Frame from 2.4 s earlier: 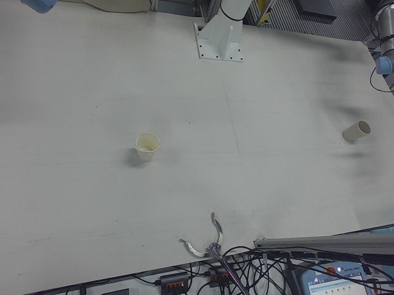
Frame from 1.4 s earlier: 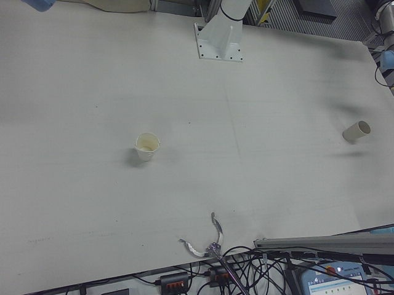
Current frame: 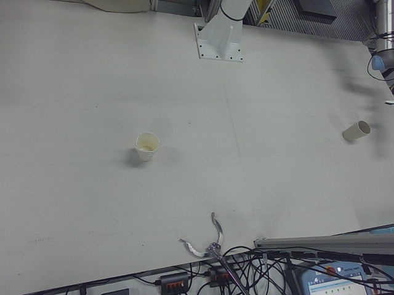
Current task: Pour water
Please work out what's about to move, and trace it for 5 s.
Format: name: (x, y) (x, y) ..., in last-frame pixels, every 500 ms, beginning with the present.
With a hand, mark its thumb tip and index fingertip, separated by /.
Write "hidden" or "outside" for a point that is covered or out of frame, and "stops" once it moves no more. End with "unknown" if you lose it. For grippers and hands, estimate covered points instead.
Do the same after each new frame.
right robot hand: (385, 103)/(393, 135) (380, 103)/(393, 137) (378, 106)/(393, 140) (378, 110)/(393, 142) (387, 114)/(393, 142) (389, 114)/(393, 139) (384, 109)/(393, 134) (377, 101)/(393, 131) (365, 105)/(391, 134) (355, 113)/(389, 141) (353, 117)/(389, 145)

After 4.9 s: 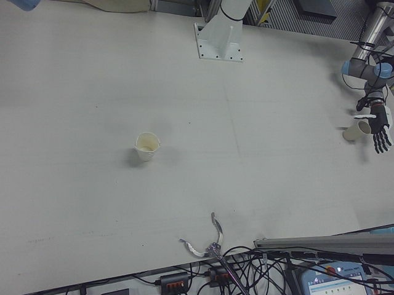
tall beige cup: (356, 131) (356, 131) (356, 131) (355, 130) (354, 130) (354, 130) (355, 129) (358, 128) (363, 123) (368, 119) (370, 117)
left robot hand: outside outside outside outside outside outside outside outside outside (26, 121)/(0, 187) (45, 117)/(20, 185)
right robot hand: (354, 117)/(390, 145) (351, 118)/(387, 145) (349, 119)/(383, 147) (347, 120)/(377, 149) (347, 121)/(369, 147) (348, 122)/(358, 140) (349, 122)/(357, 136) (351, 121)/(358, 133) (356, 116)/(364, 128) (361, 111)/(370, 124) (363, 109)/(372, 122)

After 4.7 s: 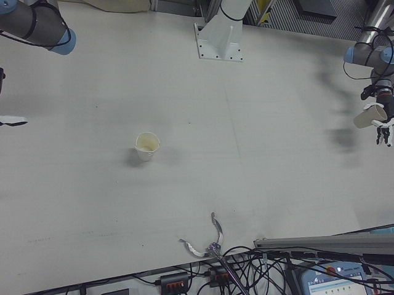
tall beige cup: (370, 117) (370, 117) (370, 116) (370, 116) (371, 116) (372, 116) (373, 115) (375, 113) (378, 111) stops
left robot hand: (26, 121)/(0, 187) (62, 114)/(38, 183) (98, 107)/(76, 178) (134, 100)/(114, 173) (139, 105)/(116, 171) (141, 111)/(114, 169) (143, 116)/(112, 166) (140, 119)/(107, 166) (138, 122)/(102, 165) (135, 125)/(97, 164) (145, 128)/(110, 166)
right robot hand: (363, 109)/(372, 122) (363, 109)/(372, 122) (363, 109)/(372, 122) (363, 109)/(372, 122) (364, 108)/(373, 121) (365, 108)/(374, 121) (366, 107)/(375, 120) (369, 105)/(378, 118) (372, 103)/(381, 116) stops

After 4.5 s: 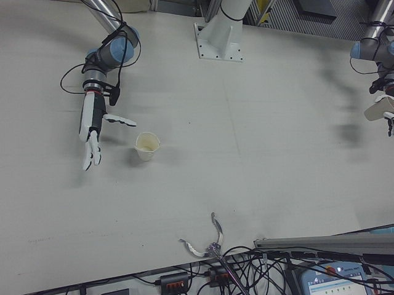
small cream bucket: (147, 146) (147, 146) (147, 146) (146, 147) (146, 147) (148, 146) (146, 143) (141, 141) (133, 140) (130, 137) (133, 133)
tall beige cup: (380, 109) (380, 110) (379, 111) (379, 111) (379, 111) (379, 111) (380, 110) (381, 109) (379, 109) (367, 108) (345, 107)
left robot hand: (135, 125)/(97, 164) (145, 128)/(110, 166) (154, 131)/(123, 168) (154, 134)/(126, 169) (157, 135)/(132, 168) (162, 132)/(144, 167) (163, 132)/(150, 159) (158, 135)/(149, 148) (149, 137)/(141, 144) (149, 134)/(139, 141) (153, 129)/(142, 136)
right robot hand: (375, 101)/(384, 114) (374, 102)/(383, 115) (373, 103)/(382, 115) (373, 104)/(382, 116) (373, 104)/(382, 116) (373, 104)/(382, 116) (374, 103)/(382, 116) (375, 102)/(383, 114) (373, 101)/(382, 113) (361, 99)/(368, 112) (338, 98)/(342, 110)

